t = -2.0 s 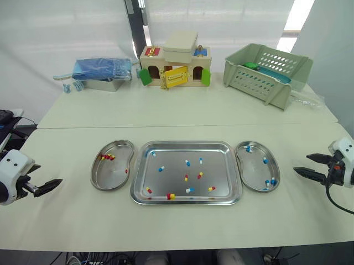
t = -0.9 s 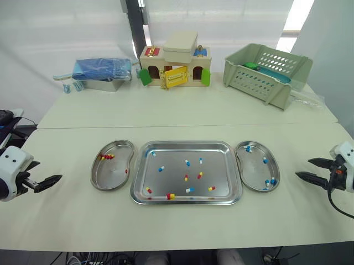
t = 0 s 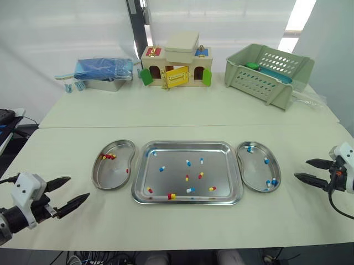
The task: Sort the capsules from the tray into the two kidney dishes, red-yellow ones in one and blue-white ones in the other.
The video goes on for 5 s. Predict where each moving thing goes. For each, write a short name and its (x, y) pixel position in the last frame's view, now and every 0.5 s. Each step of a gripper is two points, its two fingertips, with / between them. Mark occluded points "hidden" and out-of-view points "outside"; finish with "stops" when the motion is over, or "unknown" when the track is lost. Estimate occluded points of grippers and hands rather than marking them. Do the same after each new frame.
red-yellow capsule: (150, 190) (155, 188) (153, 189) (153, 189) (152, 189) (153, 188) (154, 187) (149, 183) (132, 174) (115, 165) (114, 167)
left gripper: (71, 178)/(90, 193) (90, 162)/(105, 182) (133, 154)/(134, 179) (147, 165)/(142, 190) (156, 170)/(148, 190) (160, 179)/(151, 190) (158, 183)/(153, 189) (151, 181)/(148, 185) (134, 172)/(132, 176) (116, 164)/(117, 166) (112, 152)/(120, 169)
right gripper: (305, 162)/(294, 174) (275, 201)/(274, 229) (253, 209)/(250, 245) (249, 206)/(244, 241) (247, 203)/(243, 238) (246, 200)/(240, 234) (246, 198)/(239, 232) (245, 197)/(238, 231) (243, 198)/(238, 234) (241, 199)/(238, 237) (240, 198)/(238, 235)

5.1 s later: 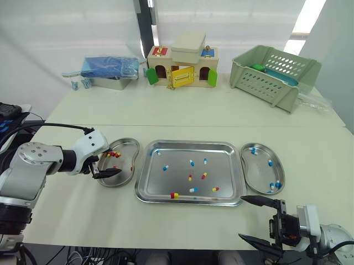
blue-white capsule: (165, 168) (165, 168) (167, 168) (167, 168) (168, 168) (166, 168) (164, 169) (163, 169) (163, 169) (164, 171) (225, 164)
left gripper: (112, 150)/(122, 170) (85, 153)/(102, 171) (35, 165)/(61, 177) (72, 179)/(97, 197) (109, 194)/(132, 217) (119, 200)/(144, 222) (118, 203)/(143, 223) (115, 205)/(141, 224) (112, 206)/(138, 225) (113, 206)/(139, 226) (143, 205)/(162, 236)
right gripper: (240, 197)/(238, 234) (275, 178)/(267, 204) (316, 163)/(302, 178) (301, 155)/(291, 174) (285, 147)/(280, 170) (219, 147)/(220, 172) (170, 154)/(171, 177) (160, 158)/(160, 177) (160, 165)/(161, 177) (163, 169)/(161, 174) (224, 162)/(224, 166)

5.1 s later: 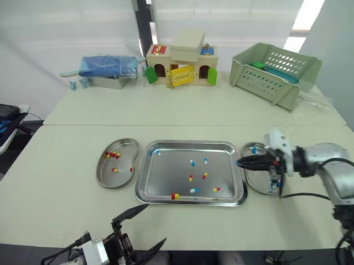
blue-white capsule: (237, 163) (257, 177) (255, 176) (254, 176) (252, 175) hidden hidden (249, 174) (249, 173) hidden hidden
blue-white capsule: (159, 153) (159, 153) (159, 153) (159, 153) (157, 154) (157, 153) hidden hidden hidden (166, 153) (201, 163)
left gripper: (149, 204)/(166, 238) (153, 203)/(167, 239) (129, 207)/(148, 237) (117, 213)/(138, 240) (106, 209)/(133, 228) (94, 208)/(126, 218) (97, 208)/(129, 219) (98, 209)/(130, 220) (99, 207)/(131, 220) (113, 206)/(142, 224) (128, 207)/(152, 233)
right gripper: (237, 161)/(237, 165) (263, 163)/(259, 173) (311, 151)/(301, 167) (322, 155)/(311, 169) (250, 144)/(244, 163) (171, 144)/(162, 163) (149, 148)/(140, 166) (147, 152)/(142, 166) (150, 154)/(149, 160) (162, 152)/(163, 156) (201, 153)/(199, 161)

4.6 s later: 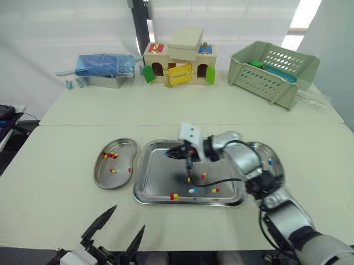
blue-white capsule: (166, 153) (210, 165) (253, 177) (272, 185) stops
left gripper: (117, 205)/(145, 225) (131, 208)/(154, 235) (146, 210)/(163, 244) (121, 193)/(140, 220) (64, 173)/(86, 189) (62, 161)/(80, 178) (127, 156)/(135, 182) (168, 161)/(168, 190) (177, 168)/(175, 196) (174, 174)/(172, 195) (176, 177)/(174, 193)
right gripper: (165, 152)/(166, 156) (209, 154)/(207, 163) (253, 156)/(249, 169) (290, 157)/(283, 175) (307, 160)/(299, 179) (301, 170)/(295, 192) (272, 191)/(269, 222) (252, 199)/(249, 234) (246, 196)/(240, 230) stops

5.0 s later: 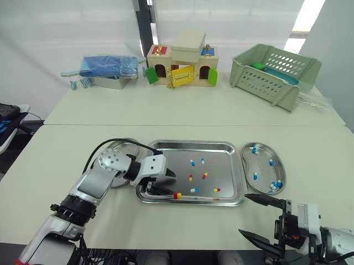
red-yellow capsule: (178, 194) (178, 195) (178, 195) (179, 192) (170, 180) (146, 157) (123, 158) (118, 163) (125, 171) (129, 174) (129, 174)
left gripper: (176, 177)/(174, 193) (180, 178)/(178, 195) (180, 180)/(177, 196) (180, 186)/(178, 195) (170, 178)/(170, 183) (146, 157)/(146, 160) (123, 158)/(124, 161) (101, 154)/(109, 160) (80, 147)/(98, 158) (53, 149)/(77, 161) (45, 153)/(69, 166)
right gripper: (244, 195)/(238, 229) (242, 198)/(236, 232) (242, 197)/(236, 231) (242, 197)/(235, 231) (241, 197)/(235, 231) (241, 197)/(236, 232) (242, 194)/(238, 228) (255, 184)/(249, 214) (276, 169)/(267, 194) (304, 163)/(292, 181) (314, 163)/(301, 179)

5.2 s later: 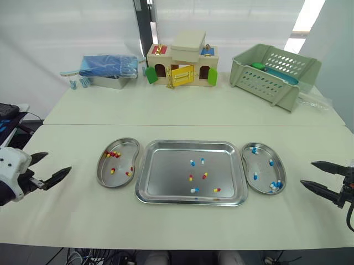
blue-white capsule: (255, 176) (254, 176) hidden hidden hidden hidden (257, 177) (256, 177) (252, 177) (248, 174) (248, 174)
blue-white capsule: (195, 190) (194, 190) (196, 190) (195, 190) (195, 190) (197, 192) (254, 173) (263, 176) (262, 181) (258, 179) (258, 177)
left gripper: (49, 153)/(72, 167) (107, 179)/(128, 200) (130, 201)/(150, 229) (138, 207)/(158, 237) (139, 207)/(161, 237) (141, 204)/(161, 234) (160, 204)/(175, 243) (163, 204)/(174, 243) (144, 190)/(159, 220) (54, 169)/(75, 185) (48, 165)/(69, 181)
right gripper: (311, 163)/(300, 181) (250, 156)/(249, 184) (212, 166)/(214, 192) (196, 176)/(197, 193) (194, 181)/(195, 196) (196, 190)/(196, 195) (253, 171)/(253, 175) (268, 168)/(265, 176) (288, 155)/(280, 176) (313, 160)/(301, 178) (312, 161)/(301, 179)

